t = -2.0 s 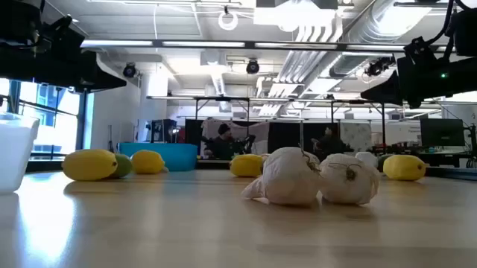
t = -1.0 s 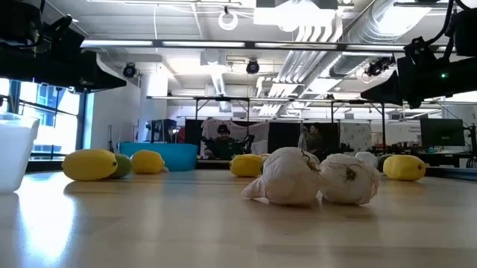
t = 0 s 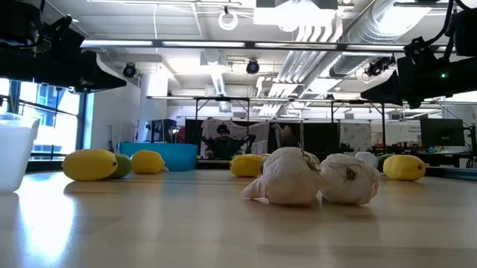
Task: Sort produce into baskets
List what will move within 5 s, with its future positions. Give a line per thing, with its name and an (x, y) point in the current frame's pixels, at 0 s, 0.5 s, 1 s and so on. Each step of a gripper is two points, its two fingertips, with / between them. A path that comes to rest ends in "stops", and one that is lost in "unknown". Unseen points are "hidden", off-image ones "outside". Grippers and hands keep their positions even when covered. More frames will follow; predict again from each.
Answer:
yellow lemon: (148, 162) (148, 162) (148, 162) (148, 162) (148, 162) (148, 162) (148, 162) (146, 162) (146, 154) (169, 125) (250, 56)
robot's left gripper: (126, 84)/(126, 84) (125, 57)/(125, 57) (111, 23)/(111, 23) (136, 46)/(136, 46) (172, 54)/(172, 54) (176, 88)/(176, 88) (162, 126)/(161, 125) (154, 149)/(150, 151) (147, 166)/(142, 168) (180, 128)/(179, 120) (259, 62)/(258, 46)

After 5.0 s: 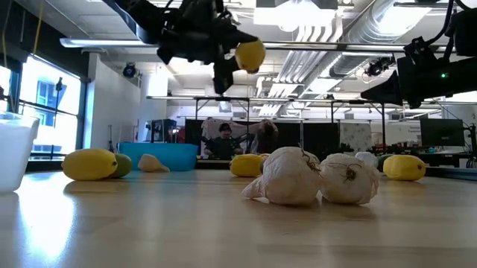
yellow lemon: (250, 56) (288, 33) hidden (473, 19) (426, 5) (467, 12) hidden hidden hidden hidden hidden
robot's left gripper: (259, 62)/(258, 46) (317, 38)/(321, 19) outside outside (436, 8)/outside outside outside outside outside outside outside

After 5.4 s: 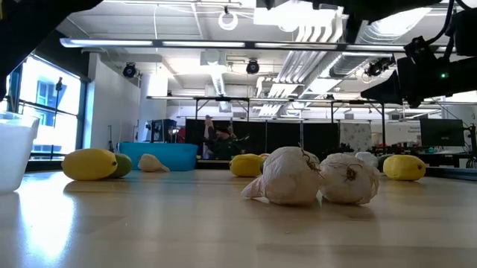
yellow lemon: (405, 167) (405, 167) (405, 167) (405, 167) (405, 167) (405, 167) (401, 164) (393, 155) (399, 48) hidden hidden
robot's left gripper: outside (395, 78)/(395, 78) (365, 128)/(365, 128) (305, 119)/(305, 119) (237, 113)/(237, 113) (223, 119)/(223, 119) (222, 120)/(222, 120) (222, 120)/(222, 120) (221, 122)/(221, 122) (217, 128)/(217, 128) (217, 128)/(217, 128)
robot's right gripper: (362, 97)/(362, 97) (362, 98)/(362, 98) (360, 116)/(360, 116) (362, 135)/(363, 135) (372, 114)/(386, 122) (398, 145)/(421, 144) (390, 166)/(413, 163) (389, 174)/(402, 172) (394, 51)/(410, 64) outside outside

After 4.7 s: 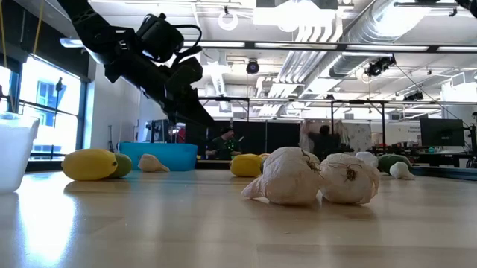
yellow lemon: (89, 165) (89, 165) (89, 165) (89, 165) (89, 165) (89, 165) (90, 164) (96, 155) (127, 116) (157, 77) (192, 53)
robot's left gripper: (217, 128)/(217, 128) (217, 128)/(217, 128) (217, 123)/(217, 123) (157, 98)/(157, 98) (72, 96)/(66, 91) (87, 141)/(74, 135) (94, 164)/(79, 165) (84, 174)/(73, 175) (94, 133)/(90, 128) (156, 96)/(156, 88) (196, 62)/(197, 53)
robot's right gripper: outside outside outside outside (392, 103)/(392, 103) (382, 104)/(382, 104) (382, 104)/(382, 104) (381, 105)/(381, 105) (380, 105)/(380, 105) (352, 98)/(352, 98) (304, 71)/(304, 71)

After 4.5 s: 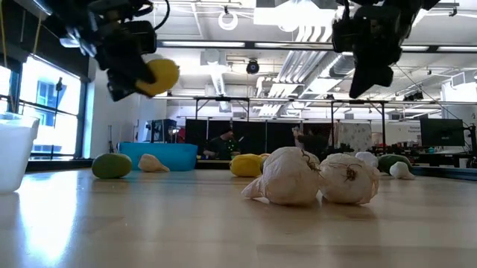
yellow lemon: (157, 77) (192, 53) (226, 28) (261, 3) (266, 3) (269, 2) hidden hidden hidden (421, 7) hidden
robot's left gripper: (156, 96)/(156, 88) (196, 62)/(197, 53) (226, 47)/(227, 38) (270, 10)/(269, 0) (277, 9)/outside outside outside (291, 1)/outside (291, 14)/outside (287, 21)/(288, 2) (282, 32)/(284, 14)
robot's right gripper: (352, 98)/(352, 98) (304, 71)/(304, 71) (276, 26)/(277, 32) outside/(272, 13) outside/(272, 3) outside/(270, 6) outside outside outside (357, 10)/(361, 27) outside

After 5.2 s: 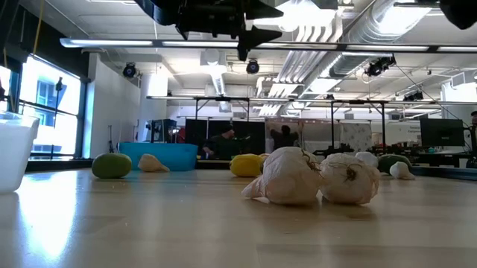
pink plastic basket: hidden hidden hidden hidden hidden hidden hidden hidden (464, 159) (463, 157) (461, 149)
robot's left gripper: (282, 33)/(283, 16) (282, 33)/(283, 17) (282, 33)/(283, 16) (279, 36)/(281, 20) (278, 47)/(281, 35) (279, 57)/(279, 56) stops

